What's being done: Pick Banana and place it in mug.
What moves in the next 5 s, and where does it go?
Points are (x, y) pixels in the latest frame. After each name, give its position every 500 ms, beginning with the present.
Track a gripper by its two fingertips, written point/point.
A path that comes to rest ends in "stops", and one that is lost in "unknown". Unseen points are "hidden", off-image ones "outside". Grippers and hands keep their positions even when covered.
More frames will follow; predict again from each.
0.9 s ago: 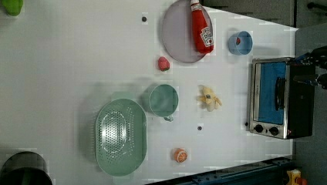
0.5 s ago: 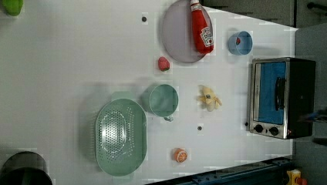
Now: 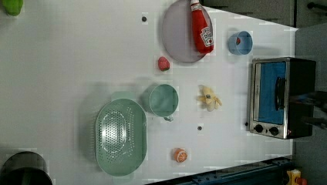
peeled toy banana: (209, 98) (209, 98) (209, 98) (210, 98) (210, 97) (221, 99) (260, 96) (241, 106) (198, 112) (174, 112) (169, 103)
black robot gripper: (289, 99)/(301, 120) (227, 105)/(234, 104) (214, 102)/(220, 101) (206, 101)/(212, 101) (207, 100)/(211, 101) (218, 101)/(221, 101) (255, 99)/(259, 100) (236, 109)/(240, 110) (194, 115)/(198, 117) (170, 114)/(174, 117) (166, 103)/(171, 107)

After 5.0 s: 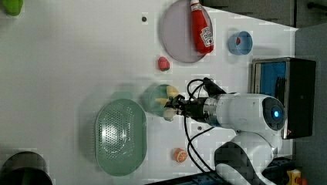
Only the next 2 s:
peeled toy banana: (170, 103) (160, 101) stops
black robot gripper: (166, 104)/(170, 107) (168, 99)/(186, 114) (186, 101)/(205, 117) outside outside

